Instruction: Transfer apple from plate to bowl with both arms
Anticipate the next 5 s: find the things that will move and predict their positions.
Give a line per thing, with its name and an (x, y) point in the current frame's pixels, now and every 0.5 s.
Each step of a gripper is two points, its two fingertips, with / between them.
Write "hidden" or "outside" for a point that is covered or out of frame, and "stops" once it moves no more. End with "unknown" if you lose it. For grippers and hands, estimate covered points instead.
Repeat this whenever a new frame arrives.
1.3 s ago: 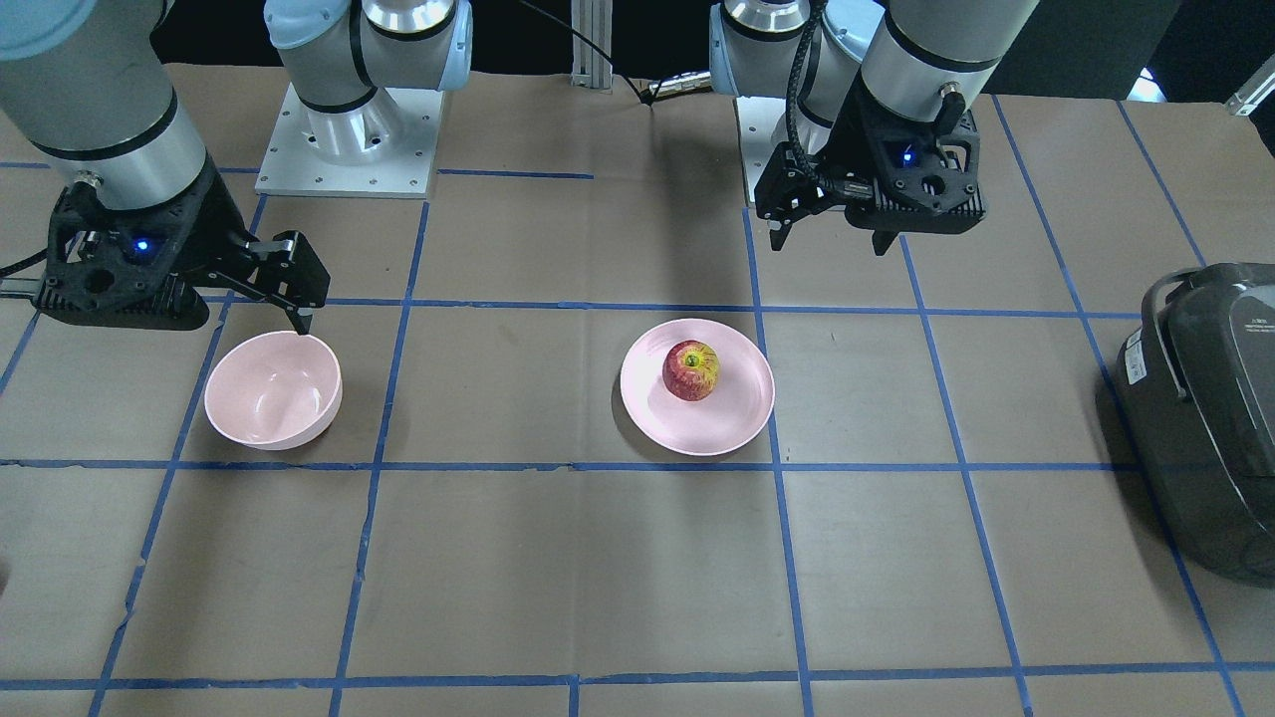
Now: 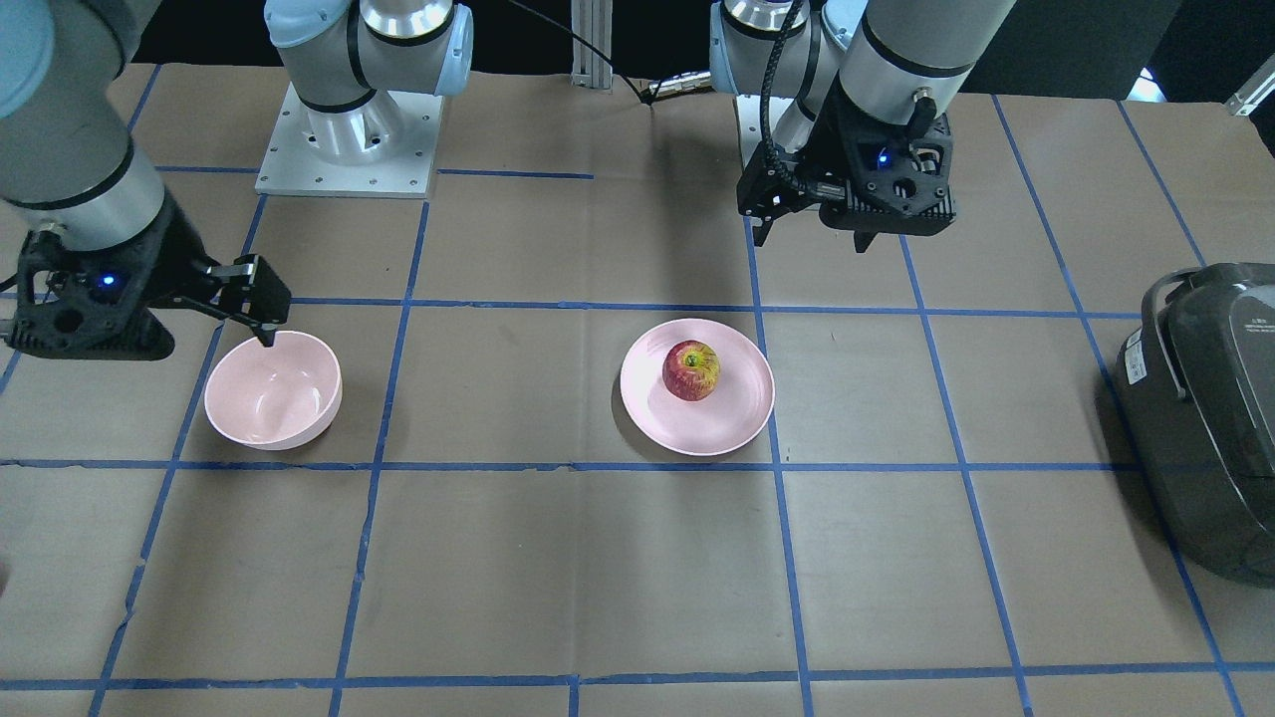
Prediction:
red-yellow apple: (691, 370) (691, 370) (691, 370) (691, 370) (692, 366) (693, 361) (688, 356) (634, 350) (579, 343) (532, 351) (489, 370)
pink bowl: (273, 390) (273, 390) (273, 390) (273, 390) (334, 387) (401, 384) (462, 381) stops
robot's left gripper: (848, 247)/(756, 241) (789, 286)/(710, 287) (745, 343)/(676, 348) (718, 362)/(651, 365) (716, 368)/(652, 371) (727, 380)/(676, 381) (718, 347)/(661, 345) (684, 323)/(626, 320) (629, 311)/(574, 322) (525, 341)/(475, 367) (486, 360)/(437, 384)
robot's right gripper: (272, 339)/(167, 337) (212, 382)/(124, 376) (239, 390)/(165, 387) (235, 393)/(189, 388) (225, 387)/(222, 386) (331, 382)/(328, 381) (407, 373)/(404, 373) (416, 374)/(402, 373) (387, 388)/(319, 379) (224, 338)/(125, 311) (173, 320)/(69, 285)

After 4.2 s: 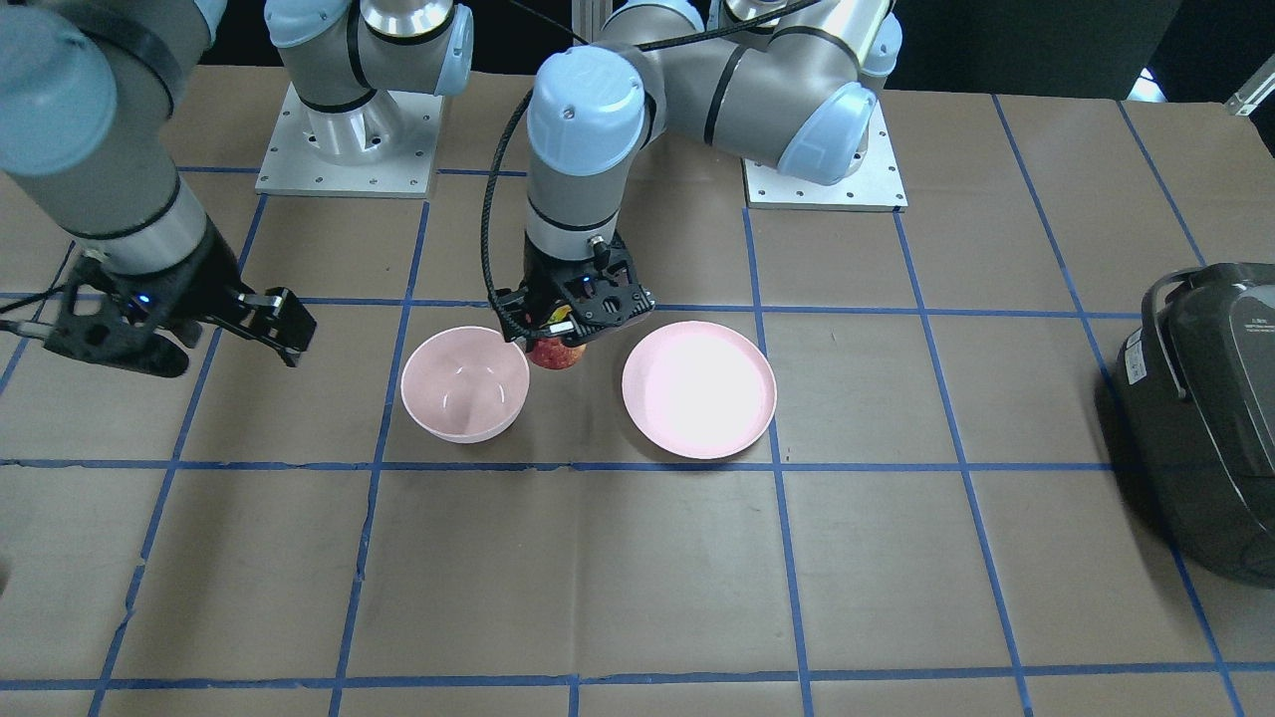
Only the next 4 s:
red-yellow apple: (556, 341) (513, 359) (471, 378) (461, 383) stops
robot's left gripper: (584, 321)/(532, 342) (501, 347)/(452, 373) (483, 366)/(434, 387) (492, 354)/(421, 373) (555, 325)/(473, 336) (726, 267)/(637, 273) (862, 257)/(766, 249) (874, 260)/(777, 249) (873, 260)/(776, 250)
robot's right gripper: (327, 370)/(240, 356) (186, 325)/(82, 292) (172, 319)/(66, 284) (172, 321)/(67, 286) (209, 322)/(106, 294) (305, 309)/(202, 294) (321, 307)/(218, 294) stops

